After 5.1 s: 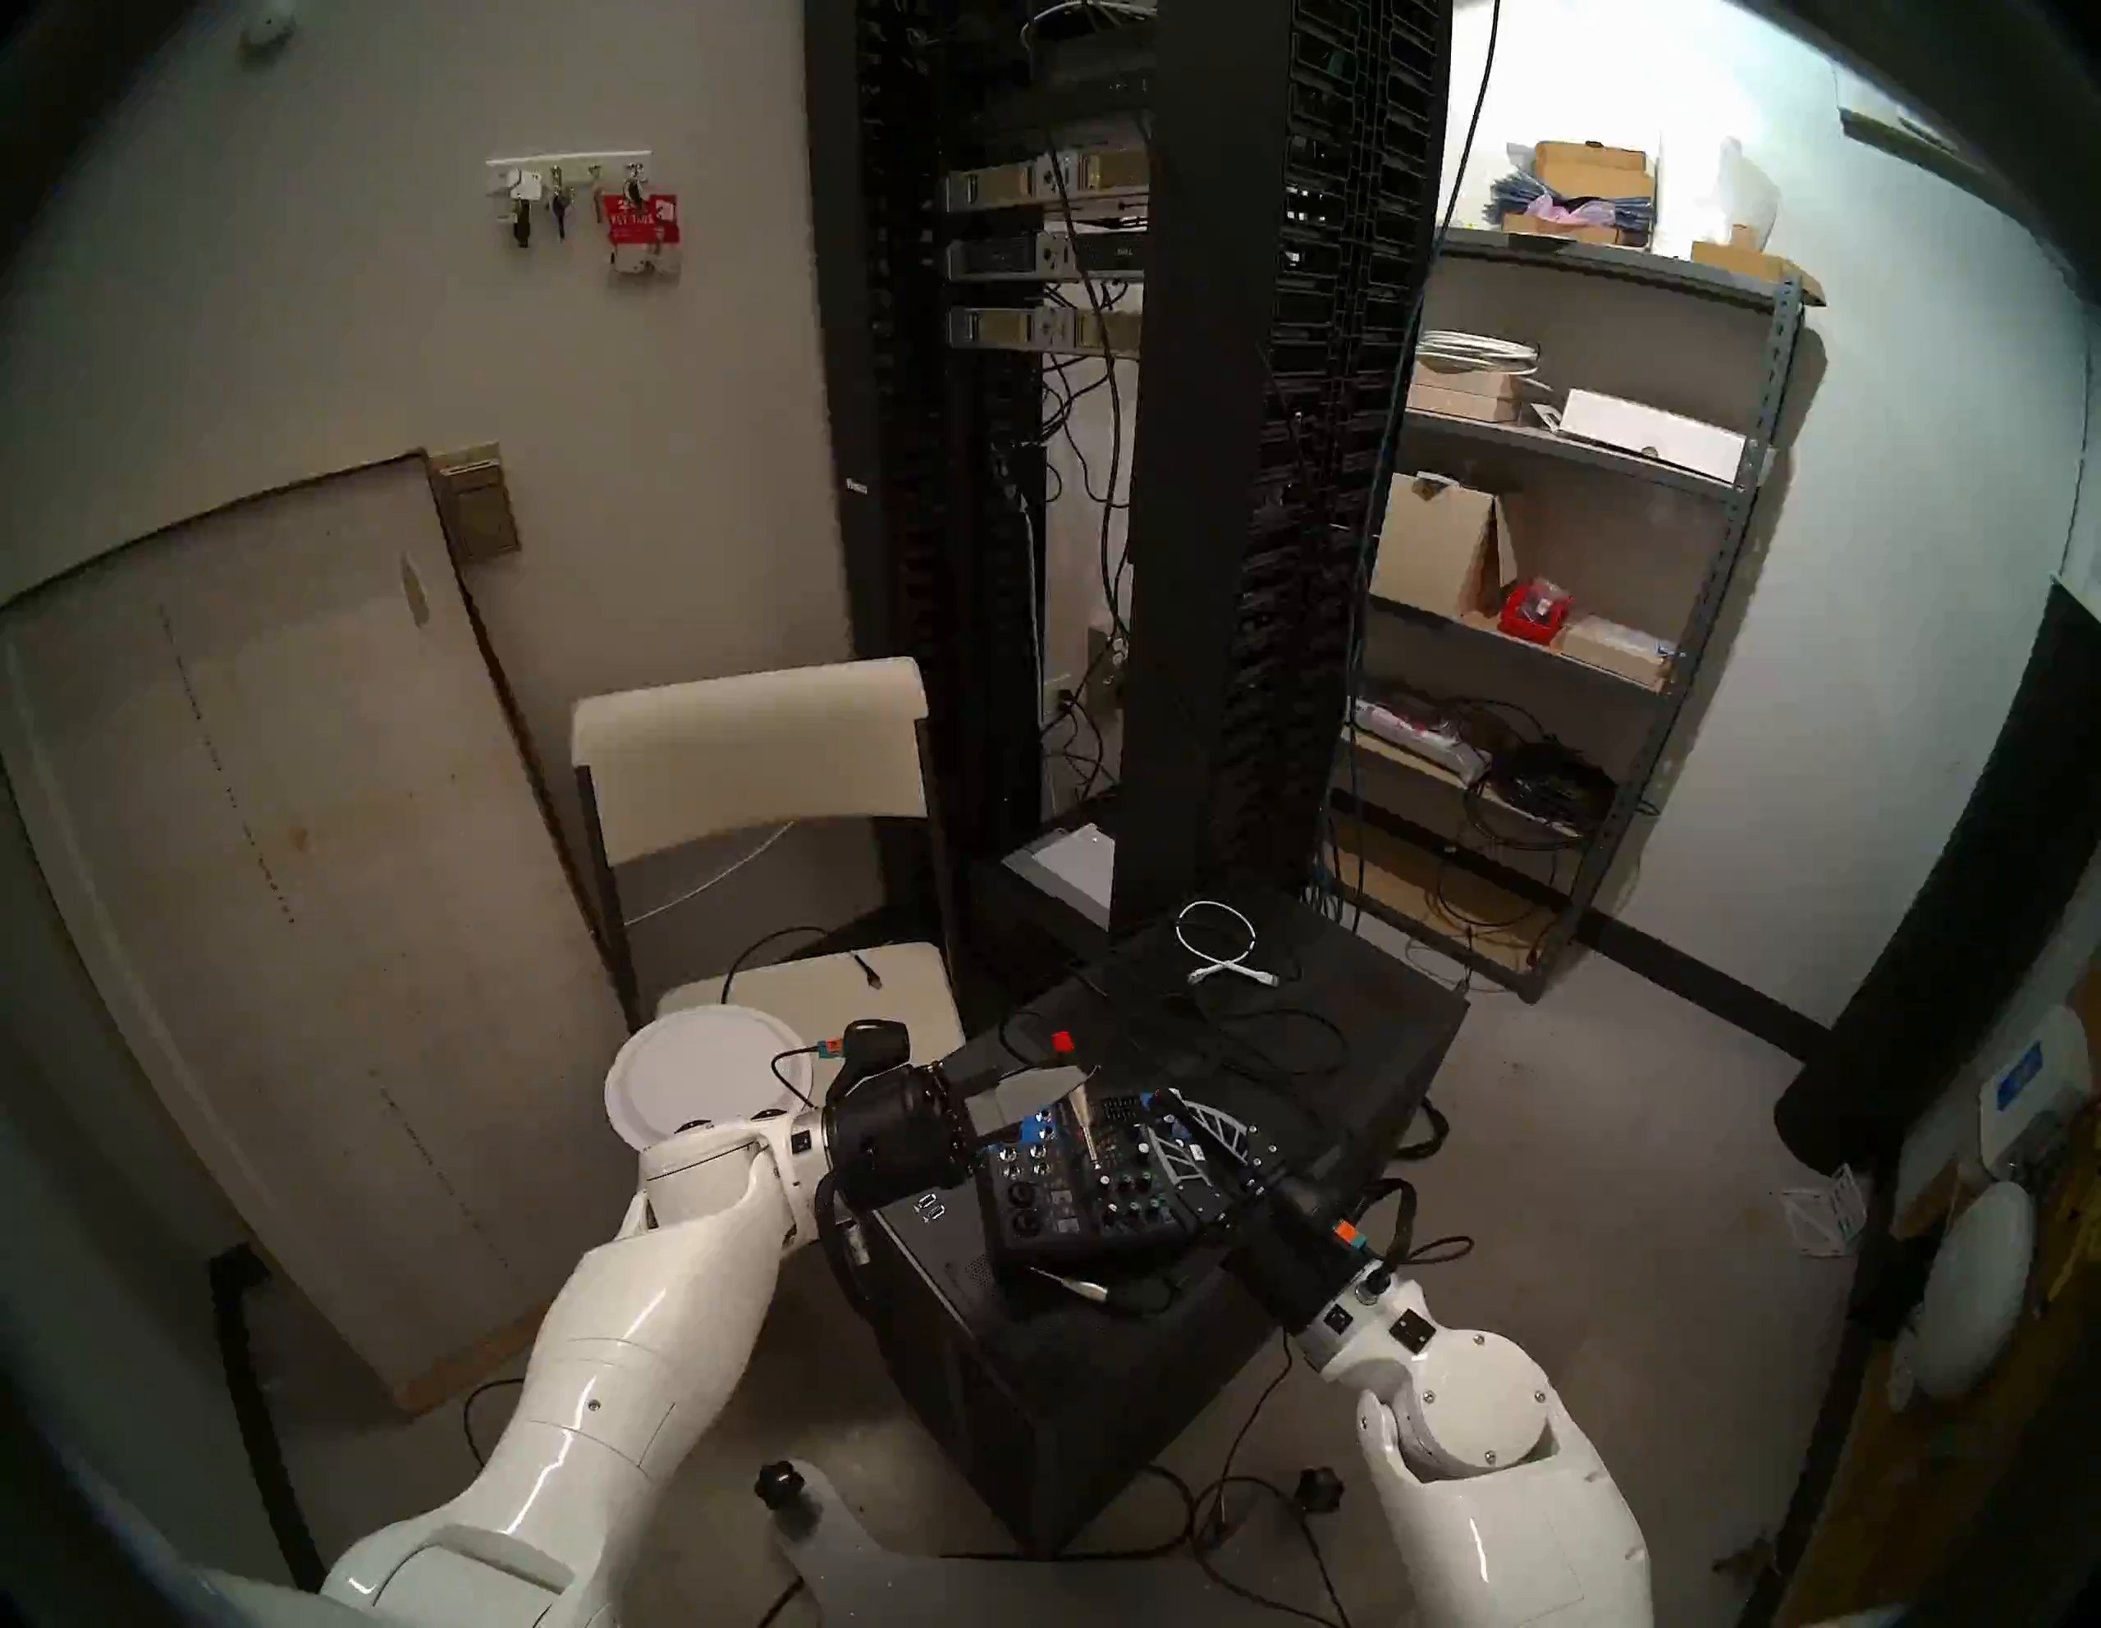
aux cable with red and silver plug: (1077, 1093) (1065, 1145) (1056, 1179) (1053, 1188) (1045, 1190) (1035, 1193) (1033, 1199) (1038, 1192) stops
robot's left gripper: (1088, 1060)/(1088, 1061) (1079, 1125)/(1080, 1133) (1064, 1162)/(1066, 1172) (1065, 1164)/(1068, 1176) (1054, 1161)/(1056, 1173) (1041, 1177)/(1043, 1190) (1043, 1165)/(1045, 1178) stops
robot's right gripper: (1167, 1093)/(1138, 1115) (1177, 1083)/(1148, 1104) (1163, 1077)/(1134, 1098) (1147, 1088)/(1119, 1110) (1143, 1113)/(1118, 1136) (1107, 1126)/(1082, 1151) (1095, 1134)/(1070, 1159) stops

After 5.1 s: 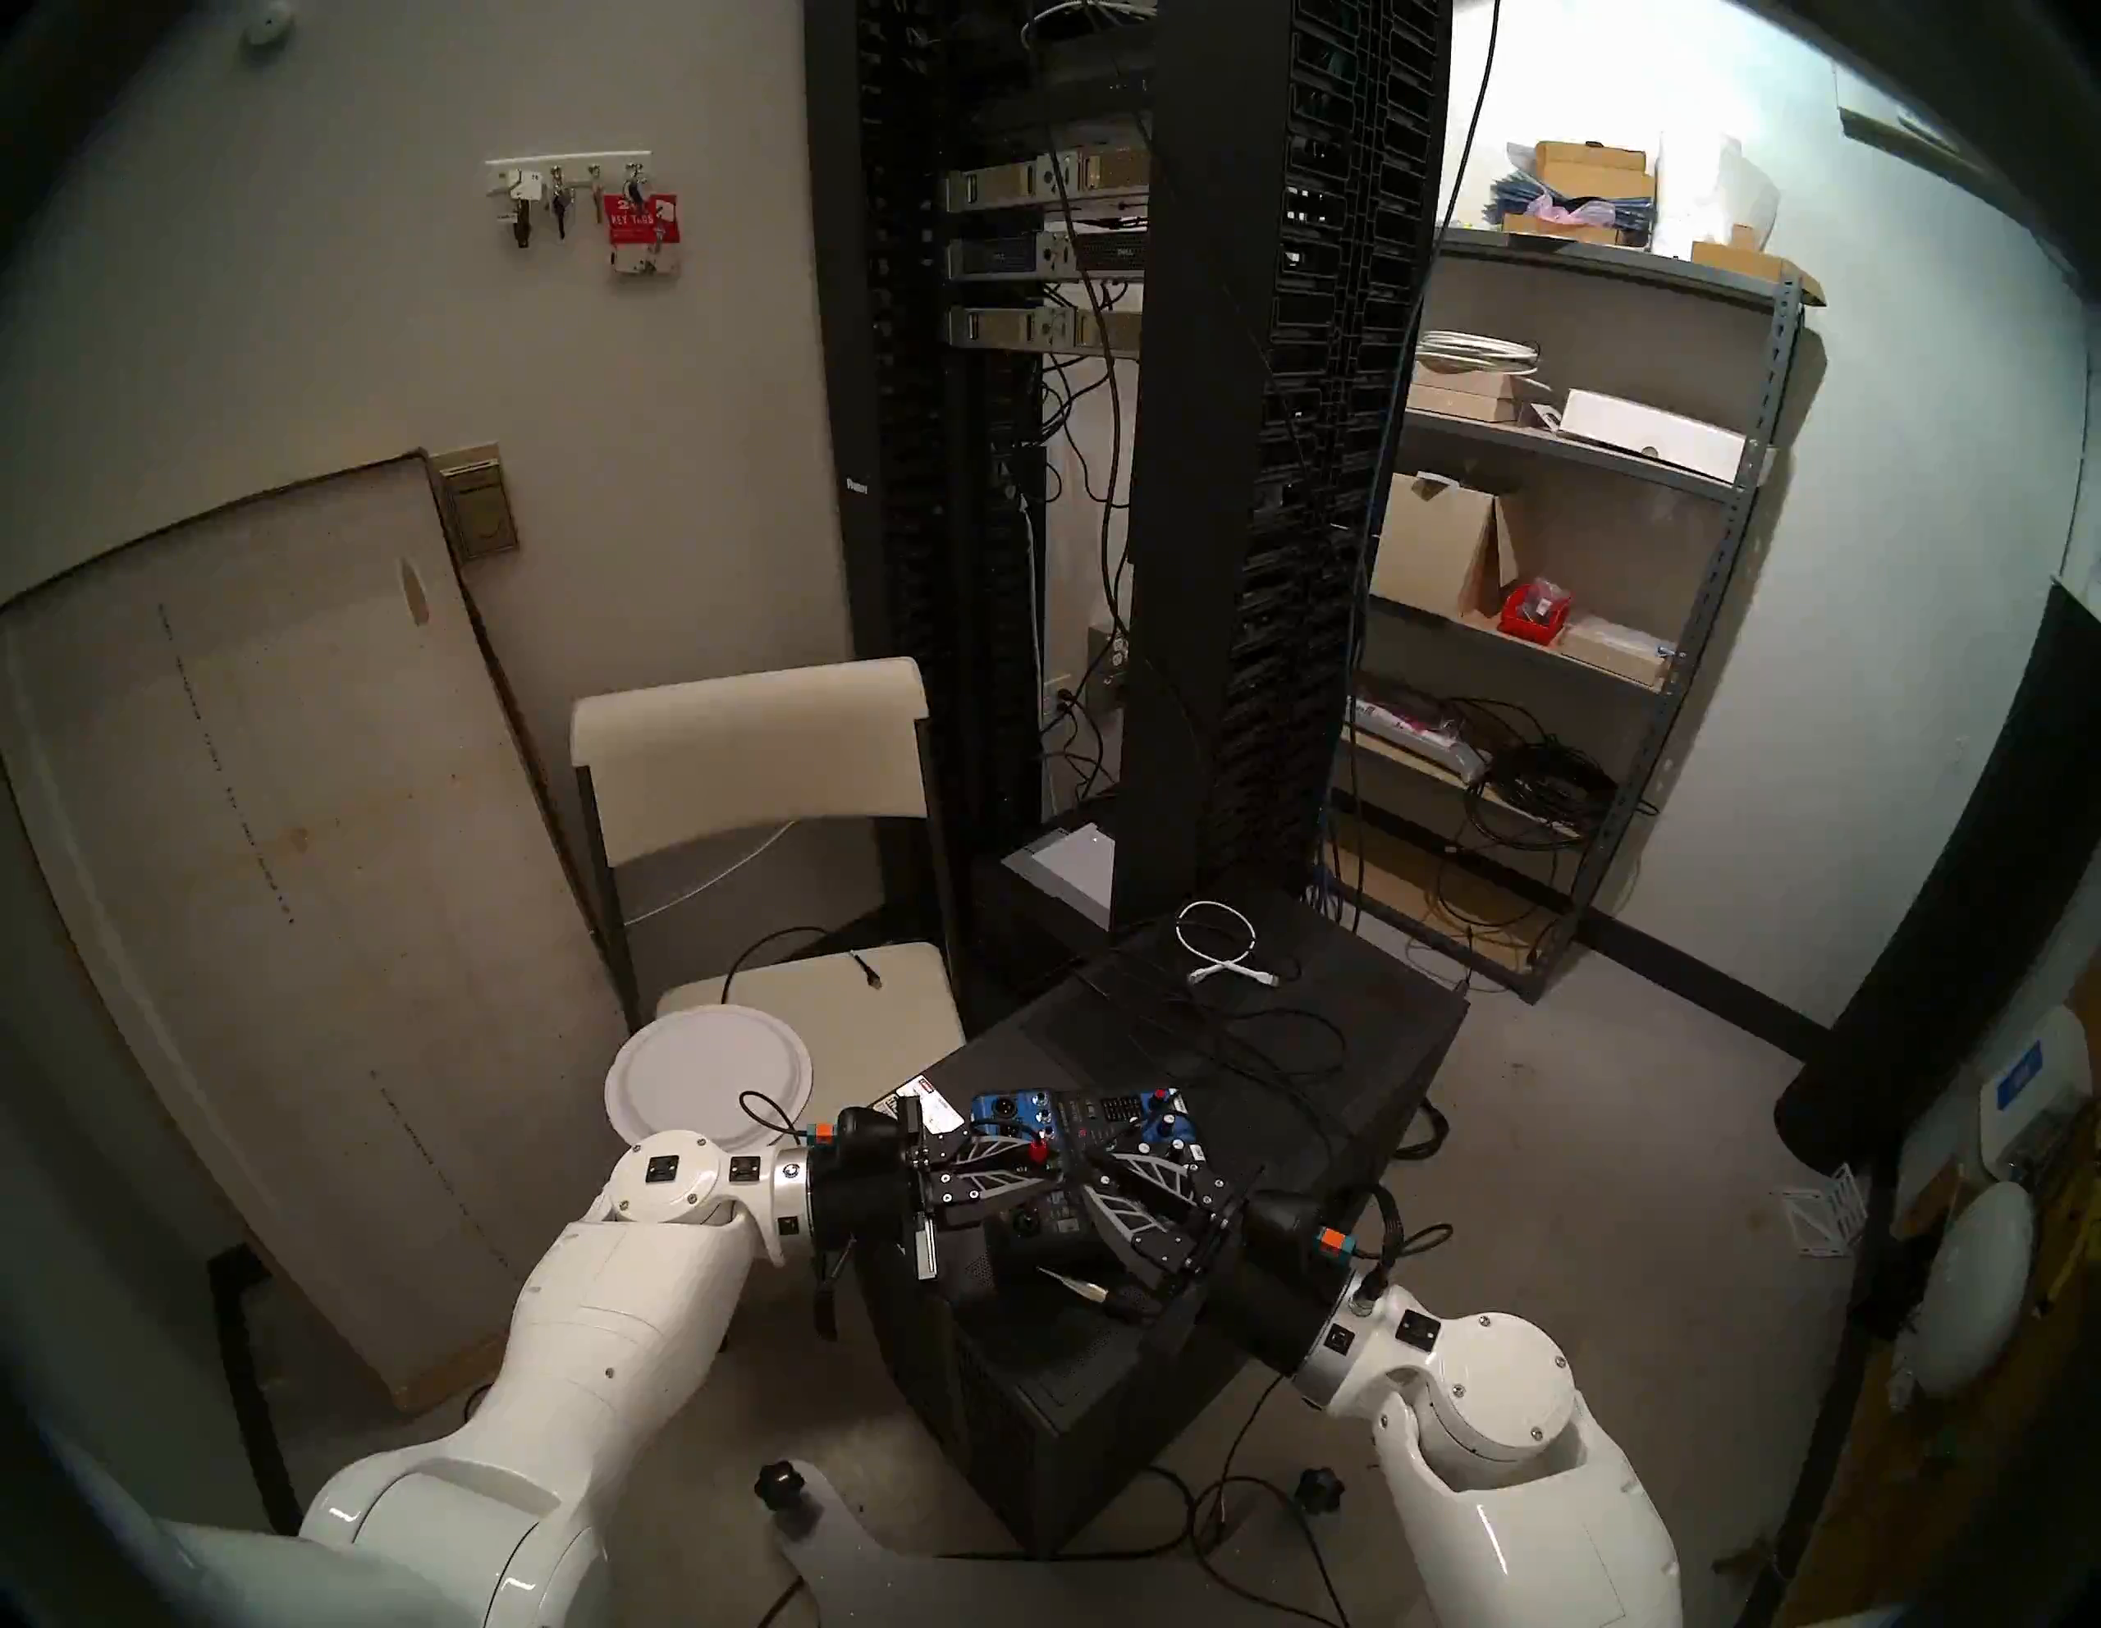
robot's right gripper: (1096, 1149)/(1072, 1176) (1093, 1152)/(1070, 1179) (1066, 1168)/(1043, 1197) (1064, 1154)/(1016, 1212) (1043, 1148)/(1016, 1178) (1041, 1144)/(1014, 1173) (1027, 1154)/(1024, 1157) (1025, 1157)/(1023, 1160) (1028, 1179)/(1026, 1182) stops

